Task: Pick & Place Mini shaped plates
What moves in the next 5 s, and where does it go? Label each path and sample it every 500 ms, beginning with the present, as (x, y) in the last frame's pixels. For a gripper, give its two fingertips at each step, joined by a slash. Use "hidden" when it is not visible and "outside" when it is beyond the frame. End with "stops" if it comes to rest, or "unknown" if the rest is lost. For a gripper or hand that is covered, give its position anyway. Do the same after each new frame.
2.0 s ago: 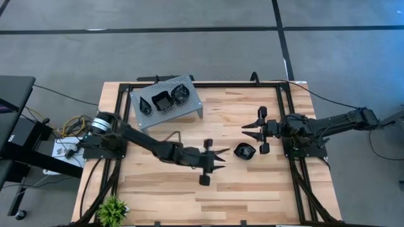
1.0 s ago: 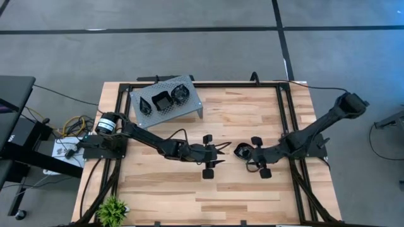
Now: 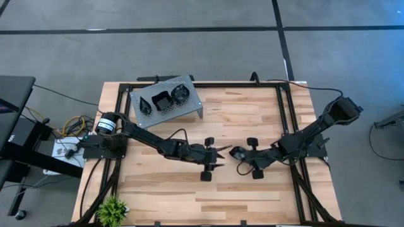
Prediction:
small black leaf-shaped plate: (239, 153) (222, 158) (211, 158) (212, 160) (213, 153) (205, 129) (185, 93) (182, 87) (182, 89) (181, 91) (181, 93)
robot's left gripper: (224, 159)/(224, 165) (221, 163)/(220, 170) (210, 161)/(210, 165) (210, 165)/(210, 165) (209, 171)/(209, 171) (205, 139)/(205, 139) (181, 99)/(181, 99) (181, 95)/(181, 95) (179, 93)/(180, 95) (191, 98)/(194, 103) (186, 119)/(188, 122)
robot's right gripper: (241, 162)/(241, 161) (226, 166)/(226, 166) (217, 168)/(217, 168) (216, 166)/(215, 163) (212, 165)/(211, 160) (240, 146)/(239, 141) (242, 132)/(243, 126) (240, 131)/(241, 125) (240, 131)/(241, 125) (240, 131)/(241, 125) (248, 132)/(248, 127)

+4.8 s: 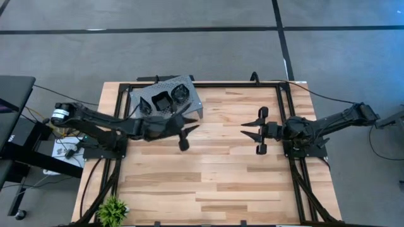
robot's left gripper: (198, 121)/(200, 125) (164, 125)/(164, 125) (150, 124)/(150, 124) (158, 132)/(158, 132) (162, 135)/(162, 136) stops
robot's right gripper: (241, 131)/(241, 125) (259, 127)/(260, 123) (259, 126)/(259, 126) (254, 132)/(254, 132) stops

